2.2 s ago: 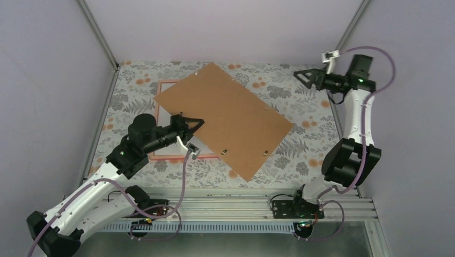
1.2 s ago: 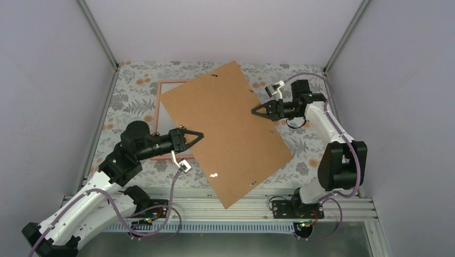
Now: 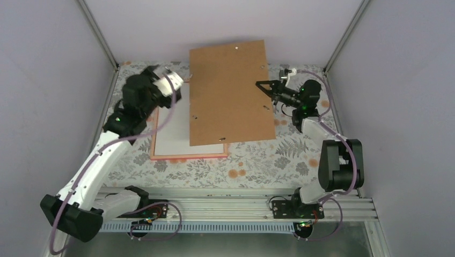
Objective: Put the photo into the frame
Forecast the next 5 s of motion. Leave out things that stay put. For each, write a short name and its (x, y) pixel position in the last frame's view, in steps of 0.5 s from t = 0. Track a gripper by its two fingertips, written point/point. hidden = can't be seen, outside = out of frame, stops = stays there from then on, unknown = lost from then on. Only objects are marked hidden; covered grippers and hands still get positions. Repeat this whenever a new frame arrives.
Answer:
brown backing board: (230, 94) (215, 102) (204, 106) (197, 108) (192, 113) stops
robot's left gripper: (158, 66)/(178, 86) (135, 89)/(154, 91) (142, 104)/(154, 102) (148, 114)/(154, 113) (154, 120)/(159, 119) (157, 121)/(162, 120) stops
robot's right gripper: (257, 82)/(257, 83) (239, 91)/(239, 91) (225, 94)/(226, 94) (218, 96)/(218, 96) (213, 102)/(214, 103) (212, 104)/(212, 105) (208, 102)/(215, 110) (205, 106)/(219, 113) (205, 108)/(223, 112) (202, 109)/(220, 110) (202, 109)/(221, 108)

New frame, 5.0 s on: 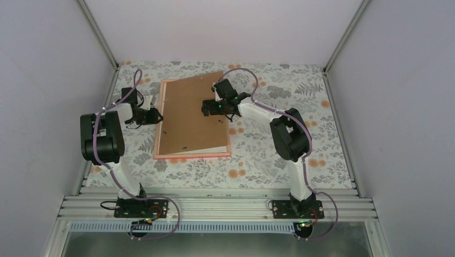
brown backing board: (192, 114) (193, 116) (194, 117) (196, 118) (200, 121) (200, 123) (200, 123) (204, 124) stops
pink wooden picture frame: (193, 117) (193, 117) (194, 117) (196, 118) (200, 121) (200, 123) (200, 123) (204, 124) stops
robot's left gripper: (157, 119)/(163, 118) (157, 119)/(163, 118) (157, 119)/(163, 118) (161, 119)/(167, 119) (164, 111)/(172, 118) (186, 148)/(185, 163) (193, 154)/(190, 167) (192, 159)/(190, 165) (189, 146)/(188, 155) (164, 126)/(172, 133) (167, 125)/(177, 131)
robot's right gripper: (202, 110)/(221, 108) (209, 105)/(225, 106) (205, 108)/(221, 108) (209, 117)/(223, 115) (212, 124)/(222, 120) (204, 142)/(208, 140) (207, 146)/(210, 143) (208, 146)/(211, 143) (210, 148)/(212, 146) (204, 143)/(207, 141) (201, 149)/(203, 147)

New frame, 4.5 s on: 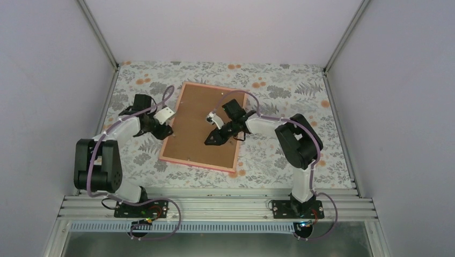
robot's left gripper: (164, 125)/(172, 133) (167, 125)/(177, 130) (167, 128)/(174, 133) (167, 130)/(174, 136) (168, 130)/(171, 134) (172, 94)/(182, 100) (177, 98)/(184, 103) (179, 101)/(183, 104) (178, 99)/(185, 104) (197, 108)/(201, 113) (198, 113)/(202, 118)
robot's right gripper: (205, 143)/(207, 141) (201, 149)/(203, 147) (201, 149)/(203, 147) (201, 149)/(203, 147) (202, 149)/(203, 147) (203, 143)/(205, 141) (199, 112)/(202, 110) (198, 117)/(201, 115) (204, 114)/(209, 111) (224, 99)/(236, 93) (224, 93)/(236, 87)

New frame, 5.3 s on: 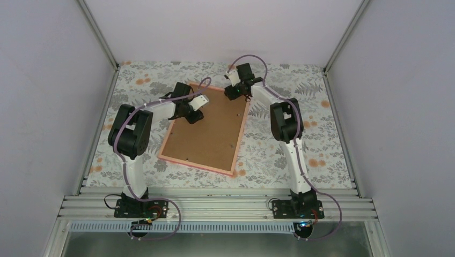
robot's right gripper: (227, 94)/(236, 89) (233, 93)/(237, 90) (232, 94)/(237, 90) (230, 92)/(235, 88) (230, 94)/(236, 89) (235, 103)/(244, 96) (237, 112)/(250, 102) (240, 114)/(254, 104) (244, 116)/(255, 107) (240, 118)/(251, 109) (229, 145)/(235, 135)

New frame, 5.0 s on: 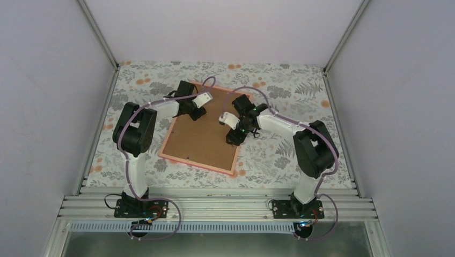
robot's left gripper: (202, 108)/(205, 113) (201, 109)/(205, 114) (201, 109)/(205, 114) (202, 109)/(205, 114) (216, 114)/(218, 120) (233, 144)/(234, 148) (235, 145)/(236, 149) (236, 145)/(236, 145) (239, 146)/(239, 147) (234, 138)/(235, 141) (232, 110)/(233, 115)
robot's right gripper: (228, 142)/(235, 132) (230, 145)/(238, 134) (234, 144)/(242, 132) (236, 145)/(243, 132) (246, 127)/(257, 122) (248, 130)/(256, 130) (243, 135)/(250, 136) (241, 136)/(247, 136) (242, 136)/(245, 136) (240, 135)/(244, 135) (241, 123)/(245, 123)

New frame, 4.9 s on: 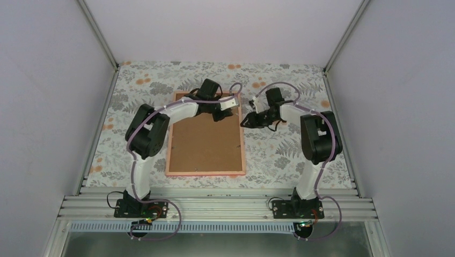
brown backing board: (206, 131) (206, 131) (209, 128) (210, 126) (210, 126) (210, 126) (213, 125) (214, 122) (215, 121) (216, 117) (225, 105)
pink wooden picture frame: (206, 131) (206, 131) (209, 128) (210, 126) (210, 126) (210, 126) (213, 125) (214, 122) (215, 121) (216, 117) (225, 105)
robot's left gripper: (231, 110)/(232, 115) (234, 111)/(235, 115) (238, 108)/(239, 110) (231, 105)/(233, 112) (232, 146)/(232, 157) (235, 159)/(234, 168) (234, 164)/(234, 166) (234, 162)/(234, 164) (238, 158)/(238, 161) (238, 153)/(238, 156) (235, 106)/(239, 129)
robot's right gripper: (241, 125)/(246, 125) (240, 123)/(244, 124) (241, 121)/(245, 122) (245, 115)/(252, 116) (257, 114)/(267, 115) (259, 117)/(268, 119) (257, 121)/(265, 125) (253, 125)/(257, 134) (246, 117)/(248, 124) (245, 116)/(245, 118) (251, 104)/(252, 106)

